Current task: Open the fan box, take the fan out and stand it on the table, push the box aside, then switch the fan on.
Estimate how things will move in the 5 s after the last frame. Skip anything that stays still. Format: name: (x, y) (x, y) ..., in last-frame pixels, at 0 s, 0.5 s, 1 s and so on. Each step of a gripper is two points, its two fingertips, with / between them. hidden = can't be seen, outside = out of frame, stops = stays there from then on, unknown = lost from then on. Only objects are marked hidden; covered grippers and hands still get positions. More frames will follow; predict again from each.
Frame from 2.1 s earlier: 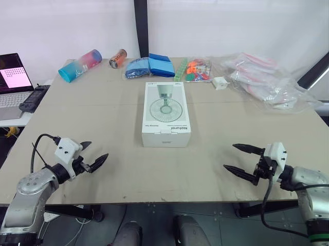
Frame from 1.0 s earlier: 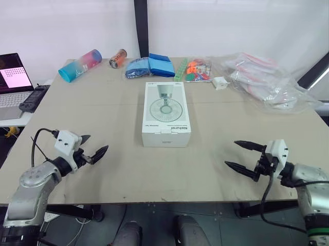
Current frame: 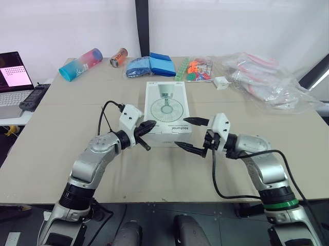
right gripper: (183, 119)/(174, 142) (179, 116)/(171, 139) (176, 113)/(167, 136) (172, 109)/(164, 133) (181, 103)/(171, 126) (186, 108)/(178, 132) (183, 135)/(181, 160) (186, 149)/(184, 173) (190, 147)/(185, 168) (190, 136)/(181, 154) (190, 140)/(182, 159)

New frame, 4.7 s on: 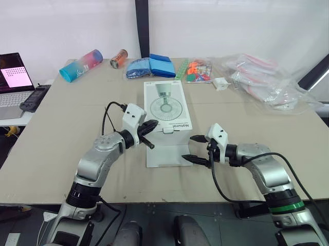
left gripper: (157, 120)/(159, 121) (157, 120)/(159, 121) (151, 109)/(153, 110) (146, 98)/(148, 99) (140, 86)/(142, 87) (145, 95)/(147, 97) (150, 105)/(152, 106) (155, 114)/(157, 115) stops
right gripper: (190, 138)/(181, 156) (190, 142)/(182, 161) (188, 133)/(182, 146) (185, 123)/(182, 131) (183, 114)/(182, 115) (179, 119)/(178, 121) (175, 124)/(174, 126) (171, 130)/(170, 132) (180, 128)/(179, 130) (188, 125)/(188, 127) (191, 125)/(191, 127)

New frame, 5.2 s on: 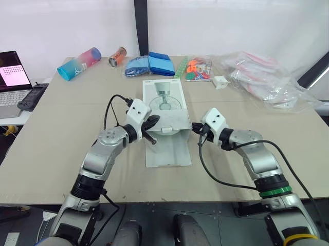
left gripper: (158, 115)/(160, 116) (160, 116)/(162, 117) (160, 116)/(162, 117) (160, 116)/(161, 117) (162, 122)/(164, 123) (165, 128)/(167, 130) (168, 135)/(170, 136) (149, 138)/(151, 139) (139, 126)/(141, 127) (142, 122)/(144, 122) (142, 122)/(144, 123)
right gripper: (191, 125)/(190, 127) (192, 125)/(191, 127) (196, 113)/(196, 115) (201, 102)/(200, 104) (196, 105)/(195, 107) (188, 111)/(187, 113) (180, 118)/(179, 120) stops

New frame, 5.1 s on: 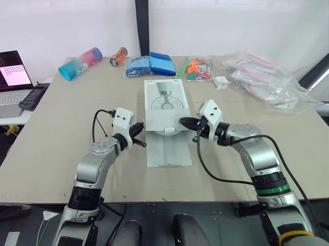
left gripper: (142, 122)/(144, 124) (142, 122)/(144, 124) (151, 129)/(153, 129) (167, 143)/(169, 143) (172, 142)/(174, 143) (178, 147)/(180, 147) (172, 151)/(174, 151) (170, 149)/(171, 148) (169, 142)/(171, 142) (169, 136)/(170, 135) (172, 136)/(174, 135)
right gripper: (180, 119)/(179, 121) (179, 119)/(178, 121) (179, 119)/(178, 121) (177, 121)/(176, 123) (175, 121)/(174, 123) (174, 121)/(173, 123) (173, 122)/(172, 124) stops

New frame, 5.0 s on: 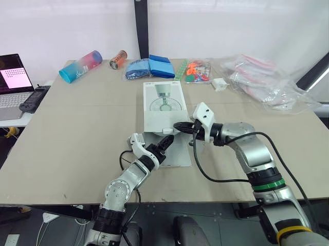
mint green desk fan: (166, 117) (166, 117) (166, 117) (166, 116) (166, 116) (167, 118) (167, 122) (168, 128) (169, 132) stops
left gripper: (172, 136)/(174, 135) (172, 135)/(173, 134) (172, 134)/(174, 133) (170, 132)/(172, 130) (167, 131)/(169, 128) (169, 133)/(171, 131) (171, 139)/(173, 137) (173, 148)/(175, 146) (170, 153)/(172, 151) (162, 149)/(164, 145) (159, 146)/(162, 142)

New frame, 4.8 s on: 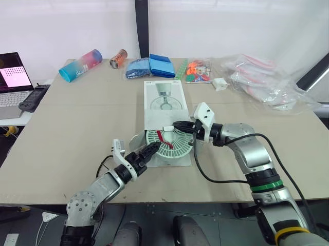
mint green desk fan: (168, 132) (169, 132) (166, 141) (171, 150) stops
left gripper: (159, 146)/(161, 142) (159, 147)/(162, 143) (154, 155)/(157, 152) (160, 165)/(163, 162) (159, 165)/(162, 161) (134, 167)/(147, 173) (131, 158)/(141, 173) (132, 147)/(137, 171) (138, 144)/(137, 168) (148, 148)/(144, 167) (156, 151)/(151, 166)
right gripper: (173, 122)/(172, 125) (174, 122)/(173, 124) (174, 122)/(173, 124) (174, 122)/(174, 124) (174, 121)/(173, 123) (175, 120)/(174, 122) (190, 128)/(188, 138) (208, 138)/(207, 159) (216, 142)/(214, 167) (214, 143)/(213, 168) (213, 143)/(212, 168)

